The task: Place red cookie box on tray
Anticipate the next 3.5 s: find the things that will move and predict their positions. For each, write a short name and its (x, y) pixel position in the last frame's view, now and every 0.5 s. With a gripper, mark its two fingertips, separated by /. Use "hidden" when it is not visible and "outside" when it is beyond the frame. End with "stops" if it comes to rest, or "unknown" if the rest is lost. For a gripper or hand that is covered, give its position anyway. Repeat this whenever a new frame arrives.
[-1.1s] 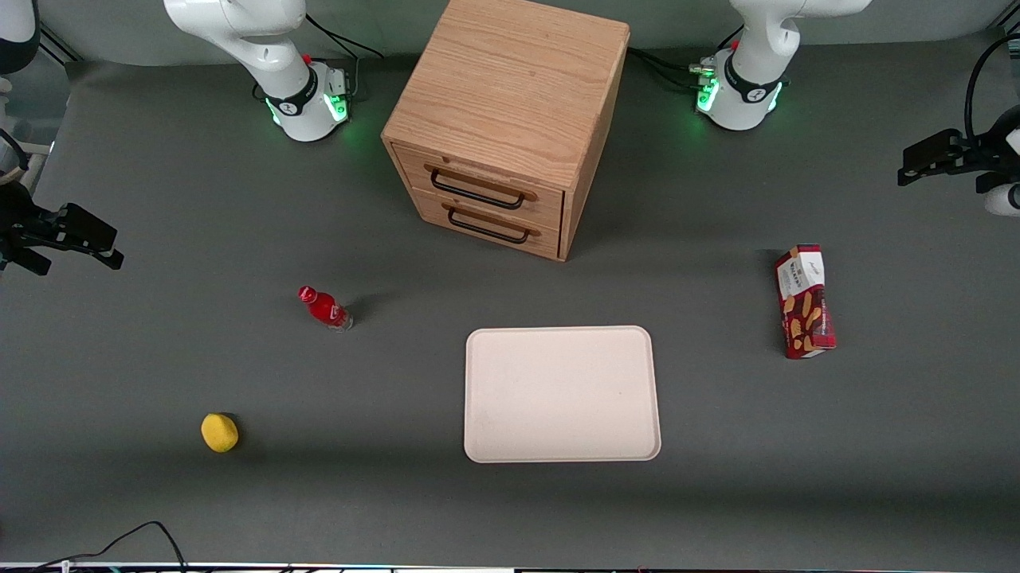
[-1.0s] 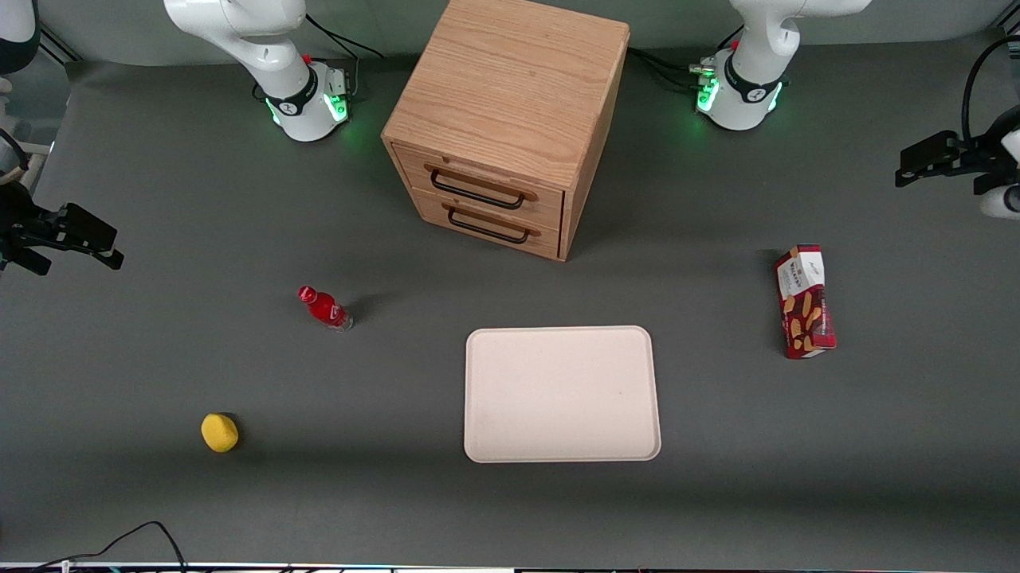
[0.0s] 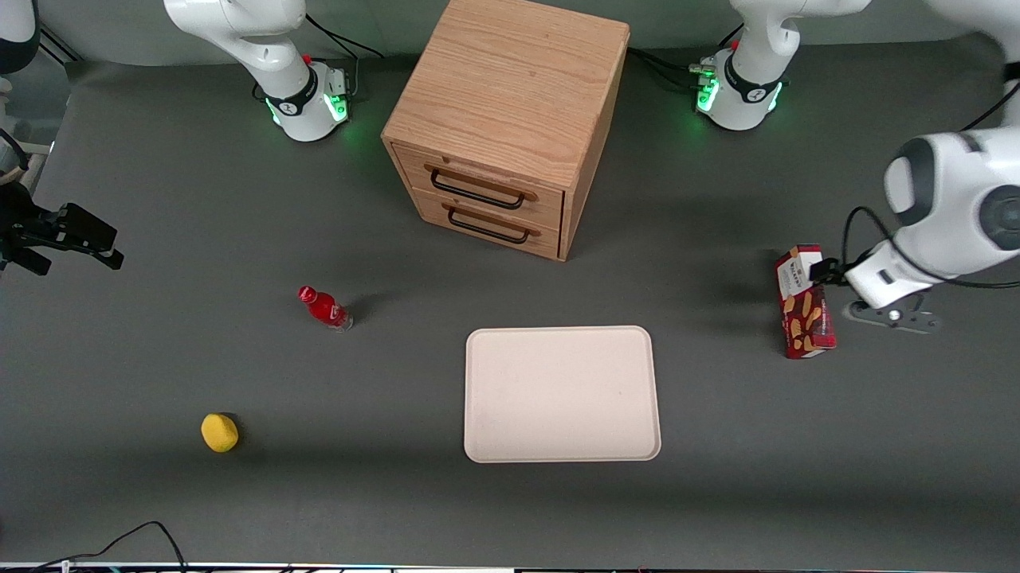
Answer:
red cookie box: (805, 302) (821, 290) (836, 278) (798, 257) (665, 333) (637, 387) stops
gripper: (816, 285)/(867, 294) (790, 306)/(820, 311) (822, 297)/(824, 297) (811, 254)/(815, 255) (652, 359)/(654, 359) (636, 396)/(653, 396) (717, 319)/(778, 319) (852, 192)/(919, 198)

